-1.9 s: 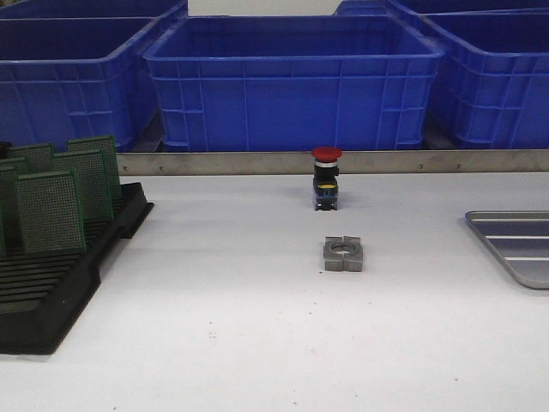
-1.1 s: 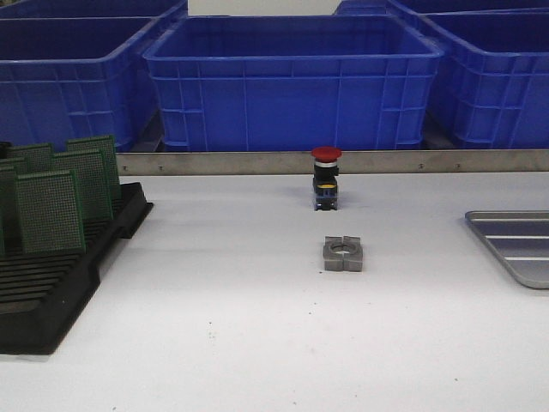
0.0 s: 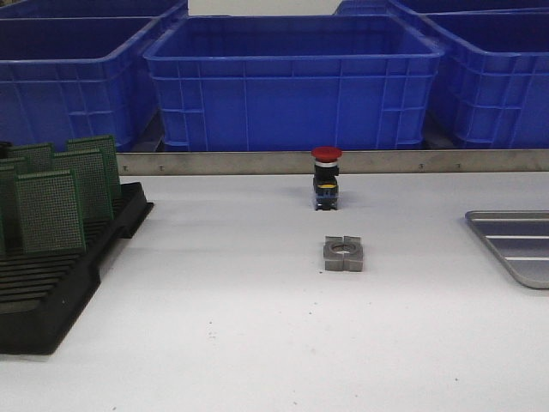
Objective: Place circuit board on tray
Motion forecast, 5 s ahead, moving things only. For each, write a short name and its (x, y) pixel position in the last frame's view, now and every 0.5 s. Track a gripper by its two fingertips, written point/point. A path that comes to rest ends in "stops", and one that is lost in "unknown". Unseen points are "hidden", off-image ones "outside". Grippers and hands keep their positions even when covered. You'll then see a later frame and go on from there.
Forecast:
green perforated circuit board: (50, 213) (50, 213) (50, 213) (50, 213) (50, 213) (50, 213) (45, 209) (70, 122) (184, 113) (229, 110) (229, 109)
robot's left gripper: outside outside outside (6, 129)/outside (31, 155)/(5, 181) (41, 186)/(20, 208) (29, 192)/(28, 193) (57, 106)/(57, 107) (197, 93)/(197, 93) (210, 95)/(209, 95) (210, 95)/(209, 95)

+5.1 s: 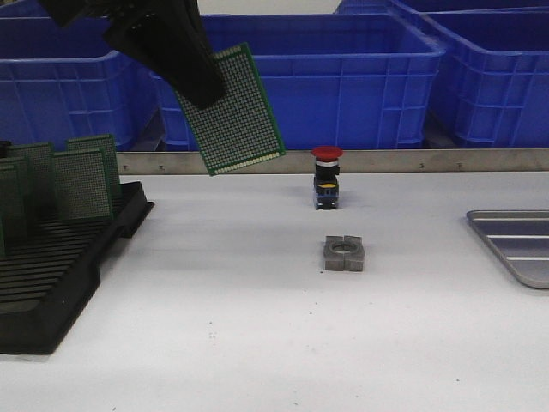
green perforated circuit board: (229, 109) (229, 109) (229, 109) (228, 109) (227, 111) (271, 104) (436, 114) (546, 184) (542, 227) (539, 236) (536, 245)
robot's left gripper: (210, 95)/(209, 95) (210, 95)/(209, 95) (210, 94)/(209, 95) (210, 94)/(209, 95) (211, 94)/(210, 94) (225, 80)/(207, 99) stops
robot's right gripper: outside outside (373, 59)/(392, 61) (267, 120)/(286, 118) (261, 116)/(262, 115) (284, 113)/(284, 112) (501, 90)/(502, 90) outside outside outside outside

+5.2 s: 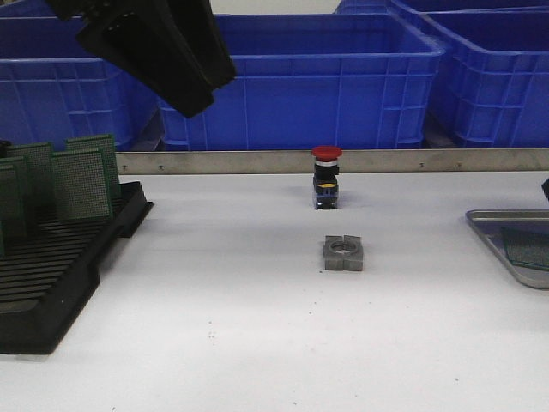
green perforated circuit board: (81, 185) (81, 185) (81, 185) (87, 178) (114, 138) (140, 99) (230, 81) (310, 79) stops
robot's left gripper: (220, 80)/(200, 99) (77, 70)/(59, 91) (70, 121)/(54, 145) (77, 156)/(64, 181) (67, 182)/(65, 184) (96, 119)/(96, 119) (239, 77)/(239, 78) (291, 85)/(291, 85) stops
robot's right gripper: outside outside outside outside outside outside outside (520, 127)/(543, 154) (431, 51)/(435, 63) (356, 91)/(364, 93) (334, 107)/(336, 107)

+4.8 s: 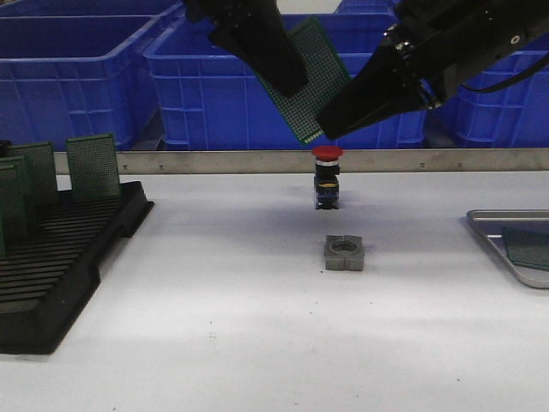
green perforated circuit board: (309, 80) (305, 80) (337, 82) (516, 84) (531, 161) (537, 223) (531, 245) (529, 255) stops
robot's left gripper: (291, 85)/(291, 85) (291, 84)/(291, 85) (291, 79)/(292, 91) (291, 79)/(292, 91) (290, 79)/(292, 91) (290, 79)/(292, 92) (290, 79)/(292, 92) (290, 79)/(292, 92) (285, 46)/(293, 53) outside outside
robot's right gripper: (336, 111)/(342, 111) (333, 107)/(333, 107) (363, 107)/(363, 107) (543, 107)/(543, 108) outside outside outside outside outside outside outside

